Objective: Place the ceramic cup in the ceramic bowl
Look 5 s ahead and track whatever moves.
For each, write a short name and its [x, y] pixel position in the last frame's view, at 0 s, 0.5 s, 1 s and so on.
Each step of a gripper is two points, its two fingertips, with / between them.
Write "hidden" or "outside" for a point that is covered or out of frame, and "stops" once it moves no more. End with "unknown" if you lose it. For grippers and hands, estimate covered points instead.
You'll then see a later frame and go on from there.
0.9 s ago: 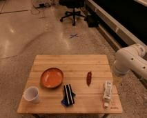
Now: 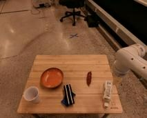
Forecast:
robot's right gripper: [113, 83]/[109, 70] [113, 83]/[109, 70] [113, 83]/[109, 70] [113, 83]/[109, 70] [108, 84]/[104, 70] [87, 86]/[81, 73] [72, 90]/[65, 77] [66, 96]/[56, 84] [66, 97]/[56, 85] [63, 95]/[53, 84] [54, 95]/[43, 85]

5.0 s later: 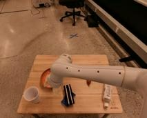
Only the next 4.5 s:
translucent white cup: [32, 95] [32, 95] [31, 95] [31, 95] [31, 95] [36, 87] [41, 79] [46, 73] [49, 75] [51, 77]
robot's right gripper: [54, 95]/[43, 85] [45, 100]/[32, 92] [41, 100]/[28, 93] [38, 99]/[31, 95] [34, 96]/[33, 96] [36, 86]/[35, 85] [44, 77]/[43, 76] [51, 77]/[46, 72] [56, 81]/[46, 69] [56, 81]/[47, 69]

